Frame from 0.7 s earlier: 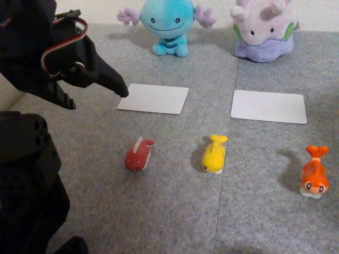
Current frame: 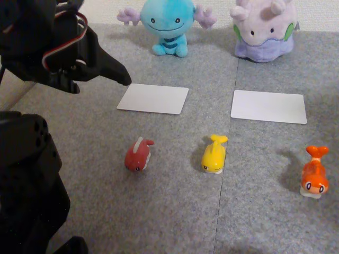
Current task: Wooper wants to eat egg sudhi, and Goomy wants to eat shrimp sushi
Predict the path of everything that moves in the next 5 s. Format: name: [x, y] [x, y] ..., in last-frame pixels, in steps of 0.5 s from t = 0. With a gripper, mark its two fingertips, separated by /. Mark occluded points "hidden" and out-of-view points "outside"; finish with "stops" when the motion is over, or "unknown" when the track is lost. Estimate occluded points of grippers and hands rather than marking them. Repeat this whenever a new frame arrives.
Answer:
yellow fish figurine: [214, 156] [214, 156] [214, 156] [213, 156] [211, 156] [183, 129] [142, 90] [132, 92] [147, 93] [151, 93] [152, 93]
gripper: [85, 94]/[116, 89] [137, 85]/[170, 80] [171, 144]/[208, 140] [197, 161]/[232, 161] [199, 171]/[213, 173] [178, 160]/[183, 161] [128, 86]/[133, 86] [132, 103]/[136, 103] [149, 99]/[153, 99] [154, 105]/[179, 107] [139, 69]/[177, 69]

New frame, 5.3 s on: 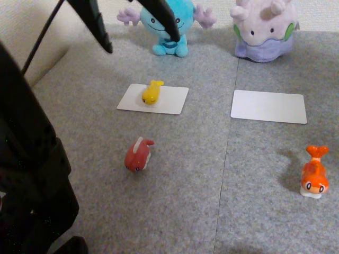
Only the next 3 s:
orange fish figurine: [315, 174] [315, 174] [315, 174] [315, 174] [315, 174] [278, 141] [256, 122]
gripper: [117, 54]/[160, 51] [114, 129]/[159, 126] [189, 140]/[240, 135] [261, 160]/[310, 163] [293, 192]/[332, 198] [281, 187]/[286, 188] [238, 105]/[242, 105]

